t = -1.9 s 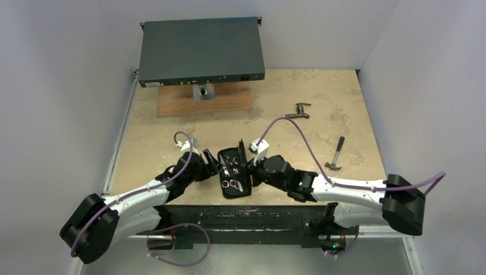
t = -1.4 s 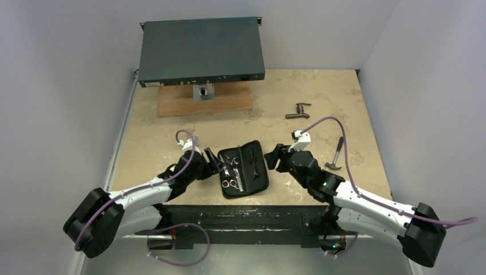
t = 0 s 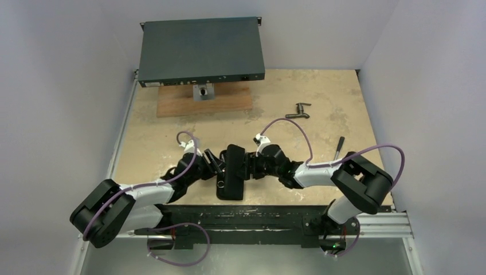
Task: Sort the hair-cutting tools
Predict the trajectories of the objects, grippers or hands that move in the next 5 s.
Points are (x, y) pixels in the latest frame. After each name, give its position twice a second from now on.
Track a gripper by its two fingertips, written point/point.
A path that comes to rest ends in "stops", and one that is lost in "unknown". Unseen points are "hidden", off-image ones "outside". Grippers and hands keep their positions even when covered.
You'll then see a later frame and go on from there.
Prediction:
black zippered scissors case: (231, 172) (224, 172) (221, 172) (217, 172) (214, 170) (214, 169) (217, 168) (218, 167) (219, 167) (221, 168) (224, 170)
robot's left gripper: (218, 168)/(227, 164) (210, 169)/(221, 163) (202, 172)/(215, 165) (197, 172)/(211, 164) (199, 174)/(215, 165) (202, 172)/(207, 169) (204, 170)/(209, 168) (207, 169)/(210, 167) (204, 169)/(209, 166) (201, 172)/(213, 165) (213, 164)/(223, 161)
robot's right gripper: (236, 173)/(247, 170) (230, 172)/(240, 169) (227, 171)/(238, 168) (224, 171)/(234, 168) (216, 170)/(226, 166) (215, 170)/(223, 167) (224, 175)/(234, 172) (221, 176)/(227, 174) (225, 176)/(226, 176) (228, 178)/(229, 177) (232, 182)/(232, 181)

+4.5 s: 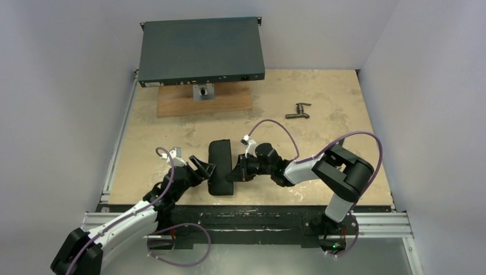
black zippered scissors case: (221, 168) (224, 170) (227, 171) (229, 172) (231, 172) (230, 172) (228, 169) (223, 156) (220, 136) (222, 127) (226, 124)
robot's left gripper: (202, 171)/(213, 165) (213, 164)/(223, 161) (212, 165)/(220, 163) (206, 169)/(216, 167) (214, 164)/(220, 166) (225, 162)/(228, 166) (227, 158)/(228, 159) (215, 142)/(216, 143) (211, 122)/(212, 123) (213, 115)/(213, 115) (223, 114)/(224, 114)
robot's right gripper: (228, 178)/(229, 177) (232, 182)/(232, 181) (236, 181)/(237, 180) (240, 177)/(241, 176) (243, 182)/(243, 181) (243, 184)/(243, 183) (242, 179)/(243, 174) (246, 172)/(249, 162) (248, 160)/(248, 149) (244, 153)/(245, 144) (238, 143)/(238, 135)

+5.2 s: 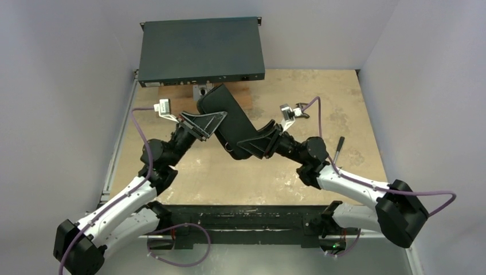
black zippered scissors case: (228, 122) (235, 133) (247, 147) (254, 163) (247, 171) (243, 181) (239, 191) (236, 194) (231, 194) (234, 198) (253, 230)
robot's left gripper: (224, 112)/(225, 112) (225, 119)/(228, 122) (173, 113)/(189, 125) (221, 117)/(237, 130) (242, 133)/(257, 146) (232, 145)/(246, 160) (231, 153)/(241, 173) (235, 159)/(245, 180) (237, 166)/(244, 188) (236, 171)/(243, 193) (230, 174)/(235, 192)
robot's right gripper: (238, 143)/(238, 138) (247, 152)/(247, 150) (259, 160)/(260, 158) (271, 171)/(273, 169) (261, 179)/(261, 176) (262, 187)/(262, 184) (258, 194)/(258, 191) (254, 196)/(254, 193) (251, 193)/(250, 190) (253, 195)/(252, 190) (259, 184)/(261, 158)

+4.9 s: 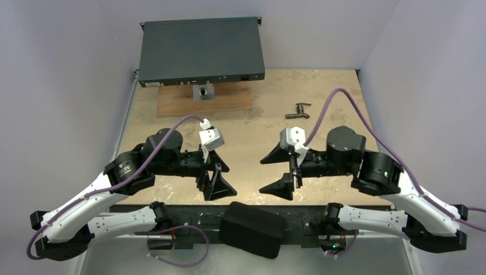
black zippered scissors case: (252, 229) (258, 236) (259, 236) (259, 236) (260, 236) (264, 237) (266, 235) (258, 222) (248, 209) (234, 196) (220, 184)
robot's left gripper: (230, 170)/(237, 192) (235, 201)/(235, 202) (235, 193)/(239, 200) (228, 196)/(237, 200) (220, 213)/(231, 215) (231, 222)/(237, 224) (239, 226)/(246, 228) (243, 226)/(243, 227) (233, 189)/(233, 190) (231, 157)/(231, 158) (238, 155)/(239, 156)
robot's right gripper: (258, 187)/(259, 161) (257, 175)/(270, 160) (273, 197)/(285, 196) (278, 204)/(292, 208) (272, 203)/(287, 207) (270, 201)/(284, 204) (269, 199)/(284, 202) (268, 195)/(282, 198) (268, 179)/(282, 178) (266, 172)/(281, 170) (270, 171)/(284, 170)

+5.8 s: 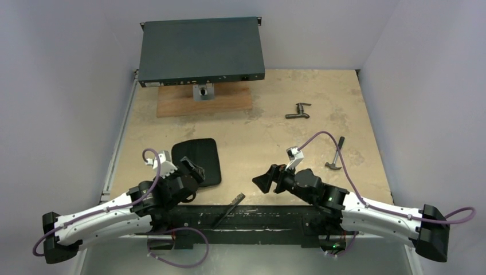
black zippered scissors case: (197, 163) (197, 162) (197, 160) (198, 159) (196, 157) (206, 150) (241, 143) (251, 149) (257, 153) (260, 156) (260, 156)
robot's left gripper: (183, 180)/(202, 169) (196, 192)/(211, 178) (188, 183)/(201, 175) (190, 180)/(197, 175) (192, 172)/(193, 171) (210, 154)/(211, 155) (249, 156)/(249, 156) (261, 161)/(262, 163) (259, 157)/(272, 179) (213, 163)/(235, 169) (218, 160)/(236, 157)
robot's right gripper: (253, 179)/(267, 175) (251, 178)/(265, 173) (254, 177)/(267, 172) (256, 180)/(270, 175) (259, 179)/(273, 176) (265, 174)/(280, 171) (276, 172)/(289, 171) (292, 173)/(306, 178) (294, 167)/(307, 174) (278, 165)/(295, 170) (282, 141)/(300, 149)

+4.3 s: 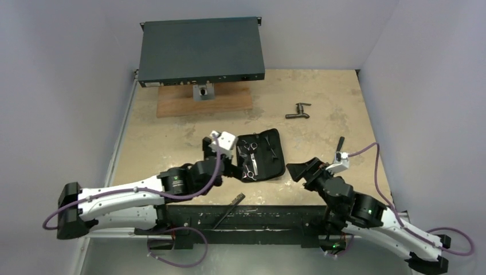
robot's left gripper: (225, 148)/(248, 160) (216, 164)/(235, 164) (227, 164)/(242, 158) (220, 162)/(234, 159) (214, 194)/(230, 200) (221, 201)/(235, 211) (224, 205)/(234, 212) (222, 204)/(232, 209) (225, 206)/(230, 208) (231, 182)/(235, 184) (259, 154)/(263, 154)
robot's right gripper: (287, 164)/(301, 170) (278, 149)/(296, 156) (277, 144)/(293, 151) (281, 141)/(296, 147) (283, 153)/(298, 157) stops

